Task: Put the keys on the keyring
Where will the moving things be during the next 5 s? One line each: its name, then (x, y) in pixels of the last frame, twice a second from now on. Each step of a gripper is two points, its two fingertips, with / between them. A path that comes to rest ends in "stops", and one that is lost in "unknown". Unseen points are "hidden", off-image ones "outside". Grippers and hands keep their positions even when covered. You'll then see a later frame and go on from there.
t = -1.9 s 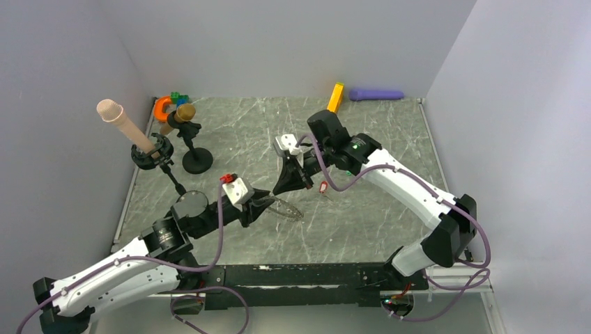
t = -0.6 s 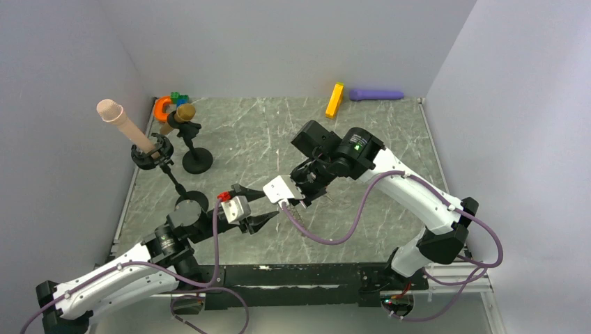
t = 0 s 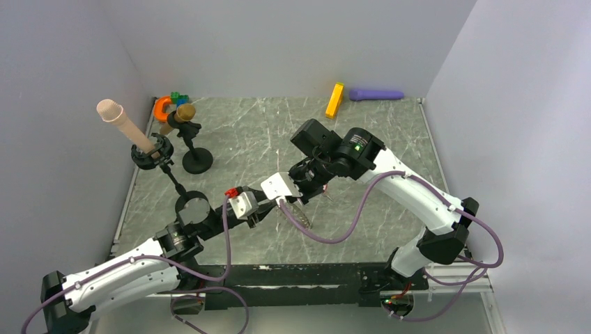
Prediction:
large metal keyring with small loops: (295, 213) (294, 214) (289, 213) (284, 210) (282, 211) (282, 216) (284, 215) (286, 215) (291, 212) stops
robot's left gripper: (278, 193)/(281, 199) (283, 194)/(286, 201) (286, 195)/(286, 195) (281, 198)/(281, 198) (279, 199)/(279, 199) (279, 207)/(279, 207) (283, 202)/(283, 202) (282, 198)/(283, 202) (276, 189)/(281, 201) (287, 196)/(288, 200) (286, 197)/(286, 197)
robot's right gripper: (291, 198)/(291, 198) (289, 196)/(289, 196) (289, 191)/(289, 191) (292, 195)/(287, 184) (296, 198)/(288, 181) (291, 204)/(284, 190) (289, 206)/(285, 200) (285, 202)/(285, 202) (288, 198)/(288, 198) stops

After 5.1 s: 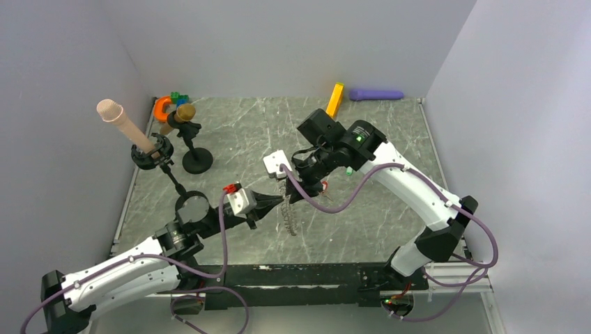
large metal keyring with small loops: (287, 209) (287, 207) (287, 206) (287, 205) (286, 208) (284, 212) (285, 209) (285, 200) (284, 196) (286, 201) (289, 205)
robot's left gripper: (283, 198)/(283, 198) (280, 194)/(280, 194) (280, 191)/(280, 191) (276, 187)/(282, 198) (285, 188)/(289, 197) (287, 195)/(287, 195) (279, 196)/(279, 196) (281, 186)/(281, 186) (283, 183)/(283, 183) (273, 181)/(280, 193) (283, 186)/(289, 196)
robot's right gripper: (290, 202)/(287, 195) (289, 196)/(286, 186) (283, 193)/(282, 191) (284, 190)/(284, 190) (288, 193)/(288, 193) (289, 194)/(289, 194) (297, 189)/(293, 178) (287, 184)/(283, 176) (284, 183)/(284, 183) (288, 184)/(288, 184) (290, 188)/(290, 188)

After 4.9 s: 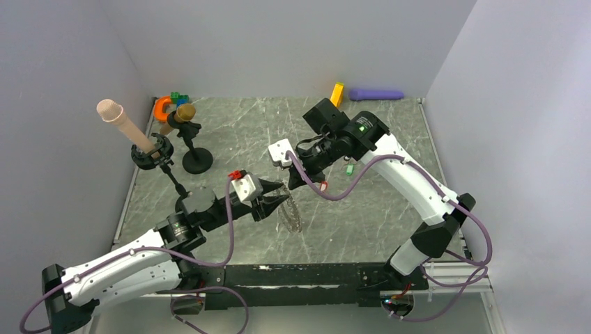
robot's left gripper: (283, 185)/(288, 195) (284, 187)/(289, 195) (288, 189)/(289, 189) (282, 191)/(282, 191) (280, 188)/(280, 188) (280, 186)/(280, 186) (265, 181)/(273, 194) (282, 188)/(287, 200) (286, 189)/(288, 195) stops

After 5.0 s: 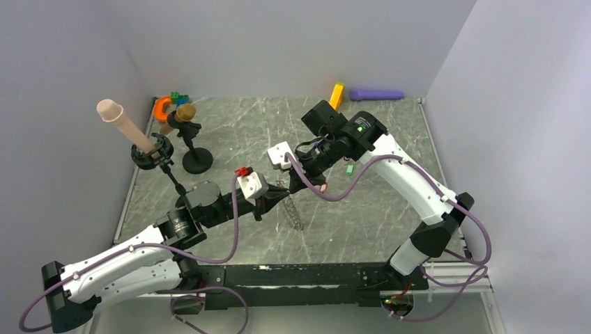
large metal keyring with small loops: (290, 205) (289, 206) (289, 206) (289, 205) (288, 205) (286, 205) (286, 204) (285, 205) (281, 206) (277, 207) (278, 215)
robot's left gripper: (288, 190)/(289, 192) (286, 192)/(287, 194) (283, 192)/(285, 194) (285, 190)/(287, 192) (286, 191)/(287, 191) (284, 190)/(284, 190) (283, 190)/(283, 190) (284, 191)/(284, 191) (280, 193)/(280, 193) (276, 195)/(276, 195) (276, 203)/(276, 203)
robot's right gripper: (290, 192)/(290, 192) (290, 192)/(290, 192) (289, 192)/(289, 192) (289, 191)/(289, 191) (289, 191)/(289, 191) (287, 191)/(287, 191) (286, 191)/(286, 191) (287, 195)/(285, 188) (296, 195)/(290, 179) (308, 190)/(302, 173) (310, 202)/(303, 186)

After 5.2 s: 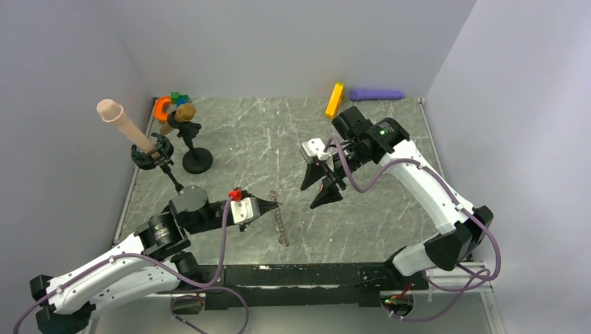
large metal keyring with small loops: (279, 219) (281, 218) (280, 216) (281, 214) (279, 215) (274, 217) (269, 219) stops
robot's left gripper: (278, 205)/(278, 205) (279, 206)/(279, 206) (278, 205)/(278, 205) (278, 203)/(278, 203) (277, 202)/(277, 202) (272, 204)/(272, 204) (265, 208)/(265, 208) stops
robot's right gripper: (310, 206)/(302, 191) (310, 211)/(301, 195) (309, 211)/(300, 196) (305, 208)/(298, 193) (308, 205)/(305, 191) (331, 204)/(330, 191) (326, 198)/(324, 187) (324, 193)/(323, 185) stops

